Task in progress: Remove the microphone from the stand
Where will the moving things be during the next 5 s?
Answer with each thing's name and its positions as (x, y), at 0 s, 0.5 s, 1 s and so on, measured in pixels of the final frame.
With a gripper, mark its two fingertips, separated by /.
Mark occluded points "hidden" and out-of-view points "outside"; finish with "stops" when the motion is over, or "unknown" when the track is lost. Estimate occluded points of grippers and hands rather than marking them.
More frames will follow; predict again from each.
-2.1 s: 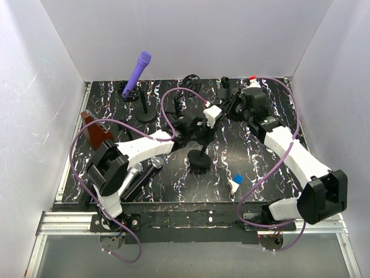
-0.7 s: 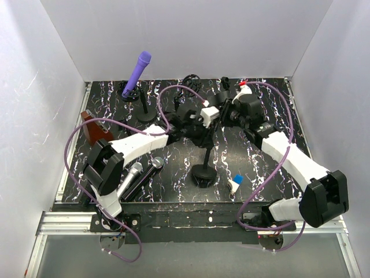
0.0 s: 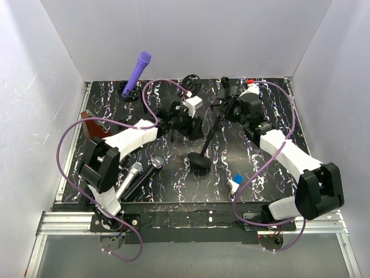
black round-base microphone stand: (212, 130) (209, 135) (213, 124) (215, 131) (240, 128) (265, 102) (265, 92) (264, 95) stops
robot's left gripper: (195, 129)/(204, 137) (209, 146)/(211, 148) (209, 129)/(213, 132) (203, 130)/(214, 142) (205, 131)/(212, 145) (202, 130)/(209, 146) (200, 130)/(207, 146) (199, 131)/(207, 147) (199, 130)/(206, 146) (198, 131)/(205, 147) (197, 132)/(204, 148)
robot's right gripper: (219, 109)/(222, 110) (210, 113)/(213, 113) (228, 106)/(231, 108) (222, 111)/(225, 112) (241, 111)/(245, 110) (269, 86)/(273, 86) (268, 81)/(272, 81) (268, 83)/(272, 82) (267, 82)/(270, 81) (268, 84)/(271, 84) (268, 85)/(271, 85)

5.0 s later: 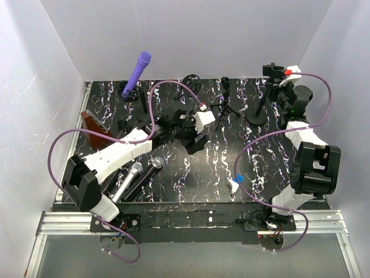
black round-base microphone stand: (264, 96) (256, 108) (224, 132) (217, 133) (215, 130) (209, 133) (209, 127) (215, 114) (206, 123) (205, 132) (205, 135)
robot's left gripper: (197, 132)/(204, 148) (198, 130)/(205, 146) (208, 133)/(216, 146) (217, 136)/(221, 143) (215, 130)/(219, 133) (201, 131)/(212, 138) (209, 144)/(211, 145) (210, 115)/(215, 117) (190, 120)/(205, 131) (194, 87)/(205, 100) (201, 100)/(208, 108)
robot's right gripper: (268, 85)/(271, 85) (261, 95)/(264, 94) (230, 114)/(232, 114) (224, 114)/(226, 114) (229, 110)/(232, 112) (222, 116)/(224, 117) (213, 116)/(216, 116) (222, 96)/(226, 97) (209, 106)/(212, 105) (203, 120)/(206, 117) (202, 124)/(204, 121)

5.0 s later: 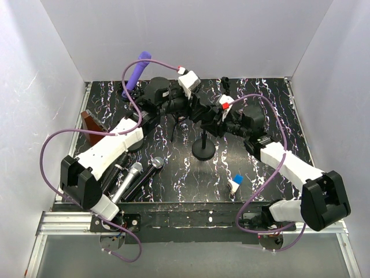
black round-base microphone stand: (205, 135) (205, 138) (205, 138) (205, 138) (206, 137) (221, 133) (257, 122) (264, 111) stops
robot's left gripper: (200, 101)/(207, 109) (200, 109)/(206, 117) (201, 112)/(208, 122) (196, 110)/(206, 123) (188, 108)/(200, 122) (185, 106)/(197, 120) (182, 100)/(194, 114) (145, 79)/(165, 92) (122, 63)/(142, 75) (128, 79)/(139, 89) (130, 77)/(139, 85)
robot's right gripper: (202, 125)/(204, 122) (204, 132)/(206, 129) (207, 146)/(214, 137) (208, 129)/(218, 120) (202, 122)/(208, 122) (228, 114)/(233, 117) (265, 97)/(269, 101) (269, 90)/(277, 99) (285, 98)/(300, 107) (244, 140)/(254, 134) (236, 143)/(244, 137)

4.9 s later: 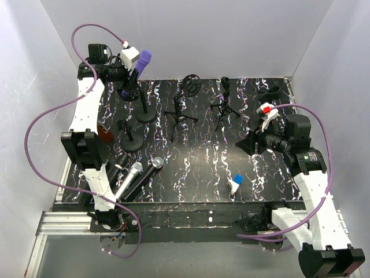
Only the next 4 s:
purple microphone: (137, 72) (136, 72) (136, 71) (136, 65) (145, 67) (158, 126) (168, 173) (168, 172) (164, 172)
robot's left gripper: (131, 78)/(139, 86) (128, 73)/(138, 85) (133, 78)/(139, 85) (136, 73)/(140, 78) (146, 62)/(150, 67) (161, 132)/(163, 137) (167, 179)/(169, 185) (165, 172)/(169, 178) (161, 171)/(165, 179)
robot's right gripper: (236, 143)/(244, 136) (235, 143)/(243, 137) (234, 142)/(242, 136) (235, 142)/(242, 137) (234, 144)/(241, 138) (233, 144)/(240, 139) (232, 146)/(240, 140) (234, 149)/(244, 143) (237, 151)/(248, 144)

